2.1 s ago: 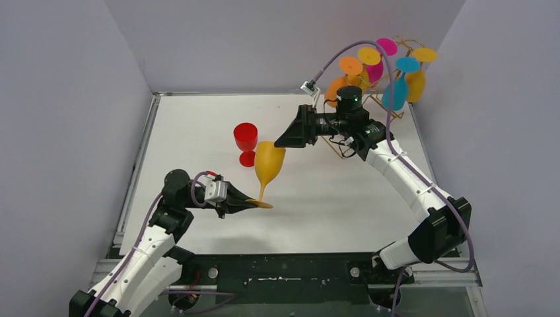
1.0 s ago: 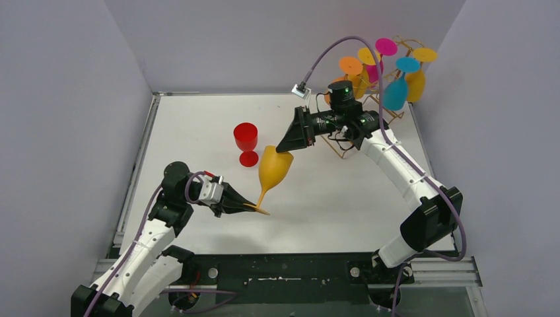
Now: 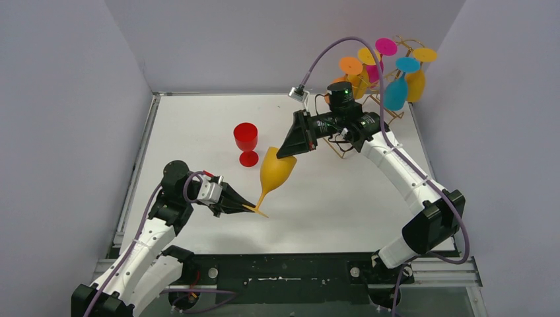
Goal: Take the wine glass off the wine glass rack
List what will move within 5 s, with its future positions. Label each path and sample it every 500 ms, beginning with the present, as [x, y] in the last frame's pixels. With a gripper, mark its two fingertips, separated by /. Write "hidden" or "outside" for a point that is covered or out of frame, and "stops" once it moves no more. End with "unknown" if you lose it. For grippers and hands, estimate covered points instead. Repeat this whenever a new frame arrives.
yellow wine glass: [272, 179] [272, 180] [273, 180] [273, 178] [272, 175] [274, 170] [285, 159] [287, 148] [279, 143] [281, 139] [277, 138]
robot's left gripper: [256, 210]/[256, 210] [256, 211]/[256, 211] [256, 209]/[256, 209] [258, 198]/[255, 212] [255, 189]/[254, 213] [236, 167]/[249, 189] [188, 155]/[215, 157] [178, 167]/[204, 161] [174, 169]/[199, 161] stops
robot's right gripper: [276, 157]/[276, 157] [275, 161]/[275, 160] [276, 163]/[276, 163] [275, 168]/[275, 168] [274, 166]/[274, 166] [272, 164]/[272, 164] [281, 155]/[281, 155] [280, 149]/[280, 149] [270, 143]/[270, 143] [272, 136]/[273, 136] [268, 133]/[268, 133]

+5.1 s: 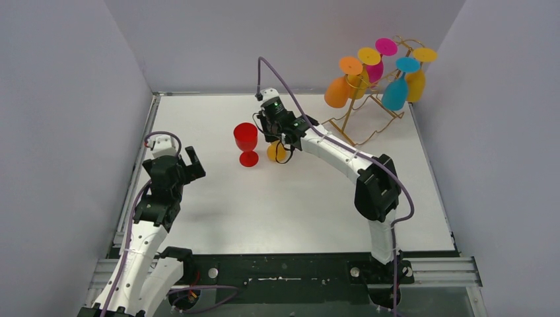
robot's right gripper: [267, 133]/[267, 133] [264, 136]/[265, 135] [263, 134]/[263, 134] [262, 129]/[262, 129] [260, 133]/[261, 132] [260, 133]/[264, 132] [259, 119]/[268, 115] [292, 123]/[311, 119] [353, 148]/[373, 158] [359, 136]/[370, 151] [352, 127]/[360, 139]

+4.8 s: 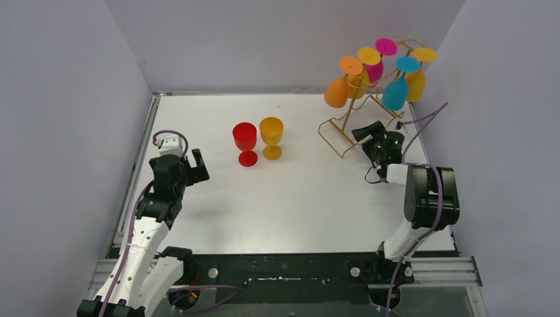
blue wine glass: [399, 85] [399, 85] [398, 86] [387, 91] [382, 94] stops
gold wire glass rack: [371, 101] [371, 101] [370, 101] [359, 104] stops
orange wine glass: [341, 84] [341, 84] [340, 84] [327, 85] stops
yellow wine glass: [361, 75] [361, 75] [360, 75] [349, 78] stops
magenta wine glass: [377, 64] [377, 64] [376, 65] [367, 69] stops
yellow wine glass: [417, 77] [417, 77] [416, 77] [406, 84] [402, 87] stops
robot's right gripper: [354, 131]/[363, 144] [350, 124]/[358, 134] [345, 127]/[354, 137] [330, 130]/[339, 140] [327, 131]/[336, 140] [339, 135]/[348, 145] [380, 108]/[392, 121] [404, 78]/[413, 89] [400, 76]/[404, 85] [397, 78]/[398, 81] [396, 77]/[397, 80]

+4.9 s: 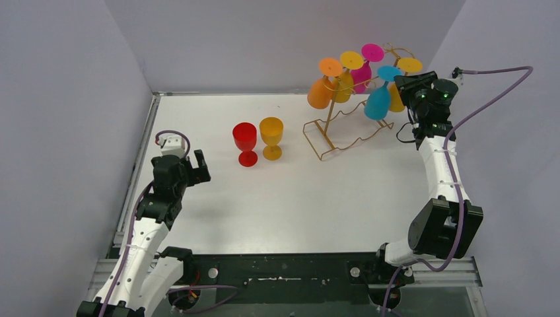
blue wine glass: [382, 95] [384, 97] [384, 96] [384, 92] [384, 90] [387, 88] [391, 91] [393, 93] [394, 98] [390, 107] [366, 124]
robot's right gripper: [396, 77]/[397, 80] [397, 75]/[398, 77] [396, 76]/[396, 79] [395, 77]/[395, 78] [395, 78]/[395, 78] [398, 77]/[398, 77] [401, 78]/[401, 78] [404, 80]/[405, 80] [404, 87]/[404, 87] [402, 95]/[402, 95] [386, 116]/[387, 116]

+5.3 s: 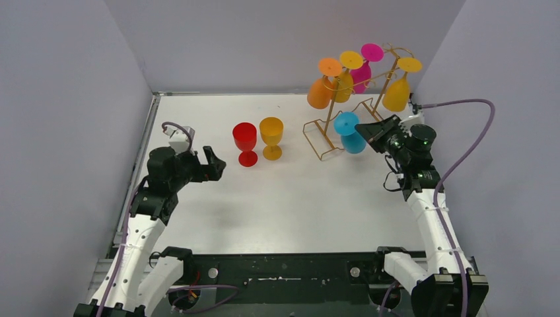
blue wine glass: [351, 134] [304, 147] [285, 152] [272, 156] [270, 158] [268, 161] stops
robot's left gripper: [201, 162]/[225, 163] [249, 162]/[259, 171] [260, 165]/[262, 169] [259, 168]/[263, 173] [253, 166]/[260, 172] [260, 169]/[262, 171] [261, 170]/[261, 170] [260, 172]/[260, 172] [261, 174]/[261, 174] stops
robot's right gripper: [356, 127]/[356, 127] [301, 145]/[301, 145] [280, 158]/[280, 158] [278, 158]/[278, 158] [278, 158]/[278, 158] [276, 161]/[276, 161] [275, 163]/[275, 163] [274, 164]/[275, 163] [272, 167]/[272, 166] stops

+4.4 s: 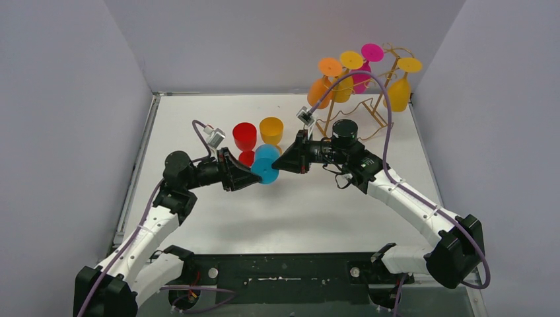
blue wine glass: [266, 163] [265, 162] [263, 163] [260, 169] [263, 173] [266, 176] [268, 180] [270, 182] stops
robot's left gripper: [261, 175]/[262, 177] [263, 176]/[263, 178] [261, 177]/[261, 177] [256, 193]/[256, 193] [255, 204]/[255, 204] [254, 211]/[254, 211] stops
robot's right gripper: [272, 166]/[272, 166] [271, 167]/[271, 167] [270, 170]/[273, 165] [279, 152]/[291, 140] [283, 147]/[291, 140] [275, 149]/[279, 144] [273, 159]/[275, 156] [274, 161]/[274, 159] stops

